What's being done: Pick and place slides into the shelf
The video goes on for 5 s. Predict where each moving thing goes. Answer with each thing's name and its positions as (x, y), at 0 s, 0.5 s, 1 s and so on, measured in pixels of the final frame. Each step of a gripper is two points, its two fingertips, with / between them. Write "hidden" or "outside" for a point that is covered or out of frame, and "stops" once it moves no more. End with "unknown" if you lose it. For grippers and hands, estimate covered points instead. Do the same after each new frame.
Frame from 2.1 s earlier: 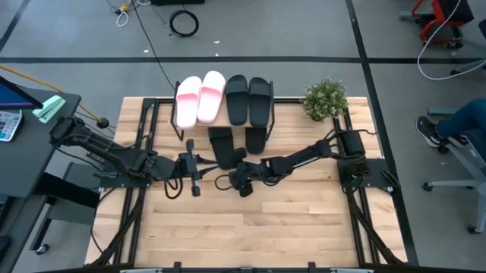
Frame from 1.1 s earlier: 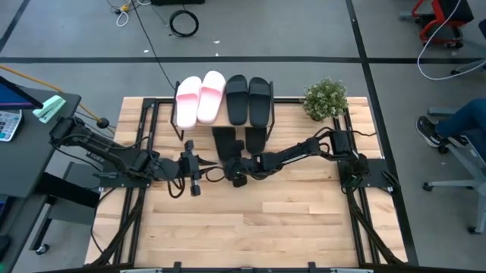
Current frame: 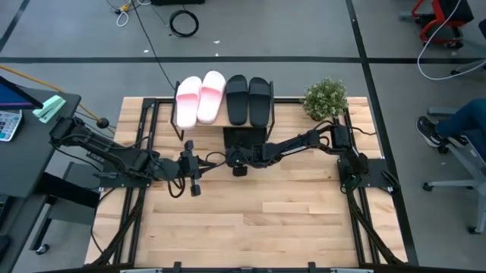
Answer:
robot's left gripper: (216, 165)/(217, 166) (216, 165)/(217, 166) (216, 168)/(216, 169) (202, 160)/(202, 160) (191, 166)/(191, 167) (191, 149)/(191, 150) (195, 149)/(195, 149) (196, 152)/(196, 152) stops
robot's right gripper: (233, 148)/(234, 145) (233, 152)/(234, 145) (235, 164)/(236, 155) (276, 168)/(277, 158) (284, 185)/(282, 175) (289, 159)/(287, 150) (293, 160)/(291, 151) (298, 161)/(297, 153) stops

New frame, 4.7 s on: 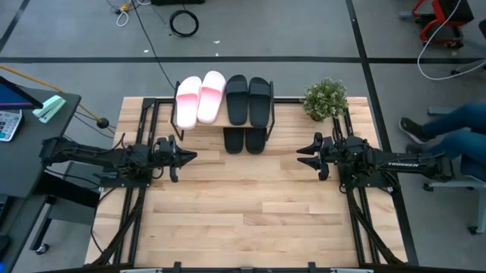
robot's left gripper: (197, 154)/(197, 156) (190, 151)/(190, 153) (183, 147)/(183, 148) stops

